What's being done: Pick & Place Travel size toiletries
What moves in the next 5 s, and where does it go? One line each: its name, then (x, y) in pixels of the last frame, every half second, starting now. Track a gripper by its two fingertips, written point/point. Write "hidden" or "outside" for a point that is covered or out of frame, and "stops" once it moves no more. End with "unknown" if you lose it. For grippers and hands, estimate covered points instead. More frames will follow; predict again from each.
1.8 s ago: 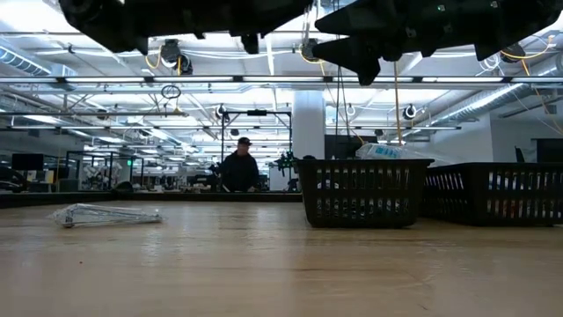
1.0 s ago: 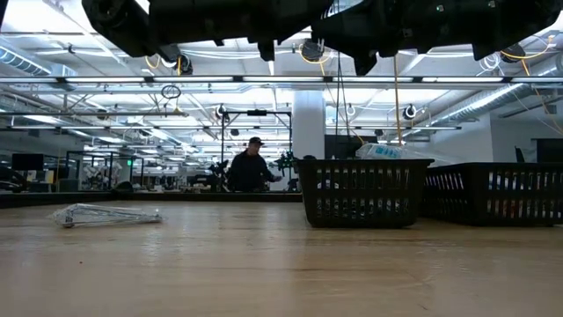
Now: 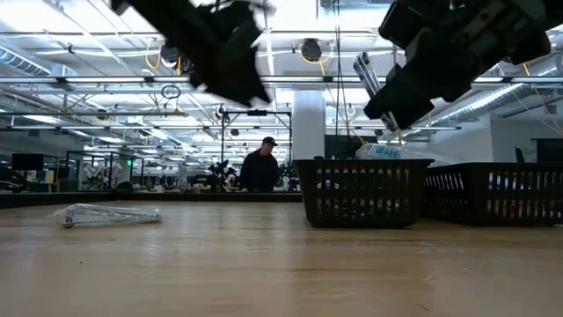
clear packet with dark toiletry item: (376, 92) (354, 160) (359, 208) stops
clear plastic-wrapped toiletry packet: (106, 215) (106, 215) (106, 215) (114, 214) (122, 212) (241, 72) (317, 21) (325, 17) (329, 30) (351, 84) (362, 122)
robot's left gripper: (260, 102)/(275, 97) (201, 148)/(209, 144) (173, 151)/(176, 139) (69, 229)/(70, 230) (69, 242)/(69, 243) (231, 90)/(232, 89) (317, 45)/(318, 43) (326, 35)/(327, 32) (323, 38)/(326, 27) outside outside
robot's right gripper: (371, 107)/(368, 111) (359, 143)/(355, 149) (353, 91)/(341, 111) (355, 38)/(340, 61) (358, 47)/(343, 70) (346, 51)/(337, 70) outside/(320, 30) (328, 7)/(322, 22) (325, 19)/(323, 25) (344, 91)/(343, 95) (353, 121)/(351, 126)

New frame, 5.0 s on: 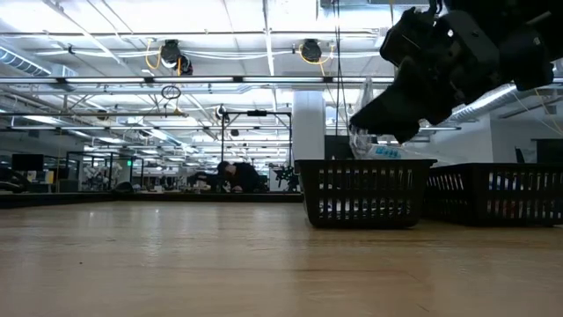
clear plastic-wrapped toiletry packet: (362, 122) (401, 143) (394, 165) stops
robot's left gripper: outside outside (188, 5)/outside (146, 56)/(142, 42) (131, 68)/(127, 56) (129, 78)/(125, 67) (129, 81)/(124, 69) (135, 95)/(126, 83) stops
robot's right gripper: (353, 121)/(351, 126) (349, 82)/(340, 108) outside/(370, 32) (450, 17)/(424, 42) (455, 34)/(436, 55) (443, 63)/(429, 79) (443, 81)/(428, 96) stops

